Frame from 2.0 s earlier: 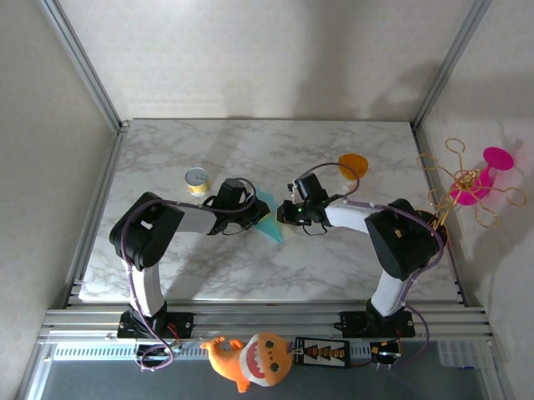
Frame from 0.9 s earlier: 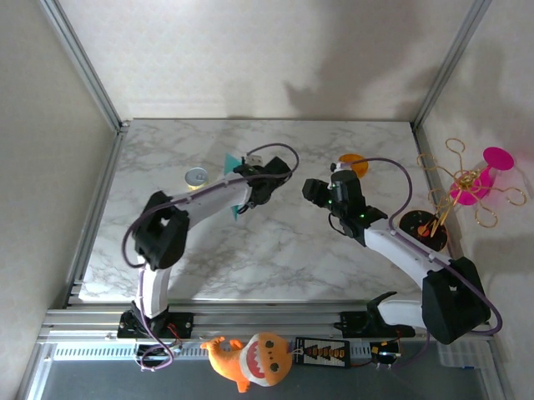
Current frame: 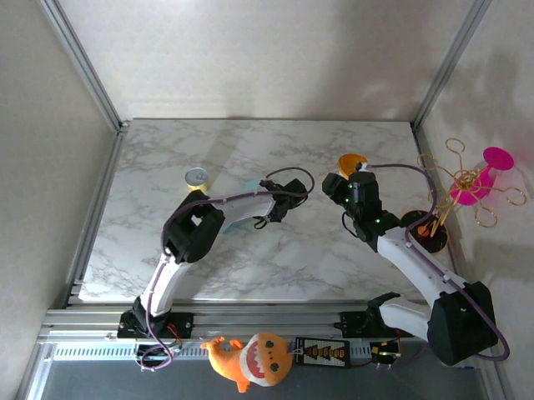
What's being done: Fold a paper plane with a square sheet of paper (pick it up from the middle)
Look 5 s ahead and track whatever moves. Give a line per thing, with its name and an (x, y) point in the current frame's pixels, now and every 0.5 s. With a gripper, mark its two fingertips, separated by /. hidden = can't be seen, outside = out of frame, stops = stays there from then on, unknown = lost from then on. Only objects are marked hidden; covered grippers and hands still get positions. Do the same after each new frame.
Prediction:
light blue paper sheet: (247, 205) (247, 207) (249, 207) (255, 208) (268, 214) (279, 220) stops
robot's left gripper: (255, 209)/(265, 211) (279, 218)/(288, 218) (239, 210)/(240, 210) (245, 214)/(245, 214) (270, 224)/(271, 224) (270, 220)/(270, 220) (267, 223)/(267, 223) stops
robot's right gripper: (330, 178)/(344, 186) (328, 183)/(341, 192) (318, 190)/(331, 198) (311, 194)/(323, 202) (294, 215)/(303, 223) (293, 222)/(302, 231) (289, 227)/(296, 235) (285, 227)/(292, 235) (281, 222)/(287, 228) (283, 227)/(287, 232) (281, 221)/(283, 225)

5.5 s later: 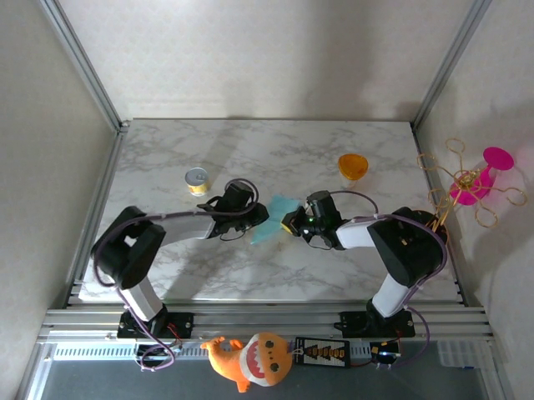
robot's left gripper: (259, 218)/(265, 215) (255, 220)/(270, 225) (266, 224)/(277, 235) (267, 223)/(277, 232) (272, 229)/(276, 233) (275, 233)/(277, 235) (276, 232)/(278, 234) (276, 231)/(278, 234) (268, 230)/(275, 236) (263, 231)/(270, 238) (265, 233)/(267, 235)
robot's right gripper: (282, 223)/(282, 223) (282, 217)/(283, 217) (285, 218)/(285, 218) (285, 219)/(285, 219) (284, 219)/(287, 223) (290, 211)/(301, 223) (289, 209)/(301, 220) (286, 219)/(291, 224) stops

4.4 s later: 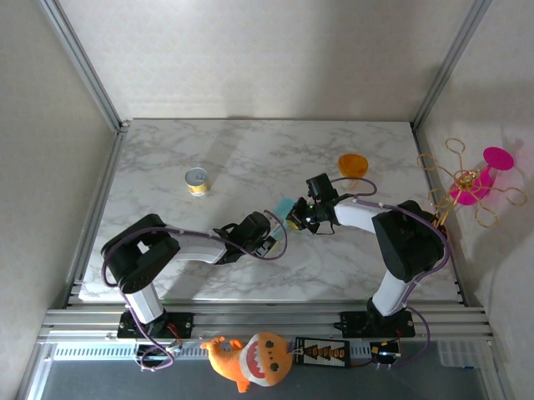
robot's right gripper: (288, 222)/(288, 222) (287, 221)/(289, 222) (285, 215)/(294, 224) (293, 203)/(306, 216) (296, 207)/(307, 215) (290, 214)/(294, 217) (279, 216)/(282, 218) stops

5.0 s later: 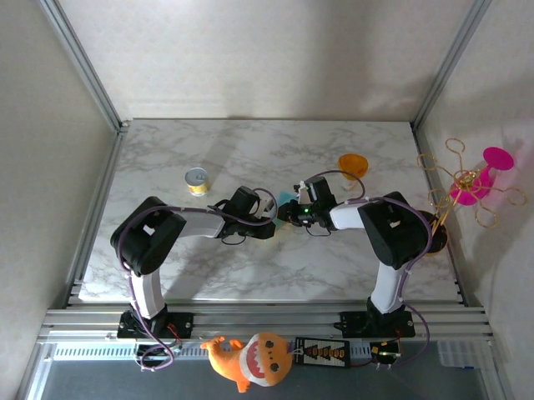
robot's left gripper: (272, 232)/(274, 232) (272, 232)/(275, 232) (264, 237)/(268, 237) (262, 235)/(267, 235) (262, 237)/(266, 237) (263, 239)/(264, 239) (257, 233)/(262, 233) (273, 229)/(275, 229) (270, 229)/(271, 229) stops

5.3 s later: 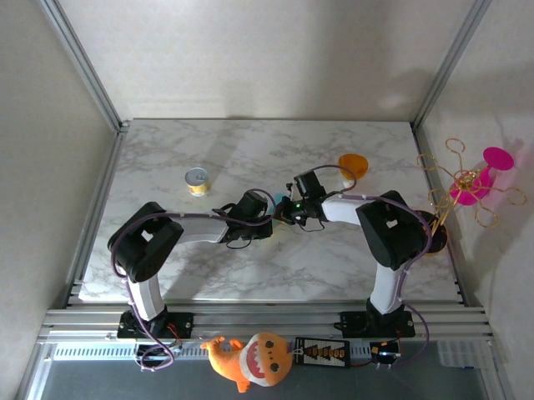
robot's left gripper: (269, 229)/(269, 229) (267, 226)/(269, 226) (265, 234)/(266, 234) (264, 238)/(264, 238) (264, 231)/(265, 231) (266, 234)/(266, 233) (266, 235)/(266, 235) (264, 240)/(264, 240) (264, 241)/(264, 241) (263, 249)/(263, 249) (258, 230)/(258, 230)

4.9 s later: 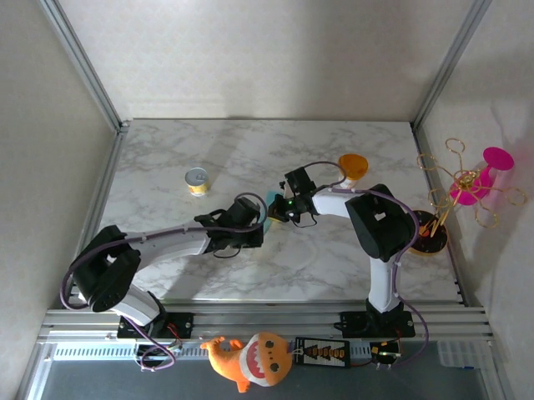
robot's left gripper: (260, 237)/(260, 237) (261, 230)/(261, 230) (260, 233)/(260, 233) (260, 233)/(260, 233) (262, 224)/(262, 224) (263, 224)/(263, 224) (262, 223)/(262, 223) (263, 222)/(263, 222) (224, 196)/(240, 189) (184, 214)/(206, 200) (185, 219)/(208, 205)
robot's right gripper: (269, 217)/(270, 218) (267, 220)/(267, 220) (268, 219)/(268, 219) (273, 212)/(273, 212) (271, 212)/(272, 212) (271, 213)/(272, 213) (279, 198)/(280, 198) (293, 185)/(294, 185) (281, 183)/(293, 185) (260, 210)/(277, 210) (267, 207)/(280, 207)

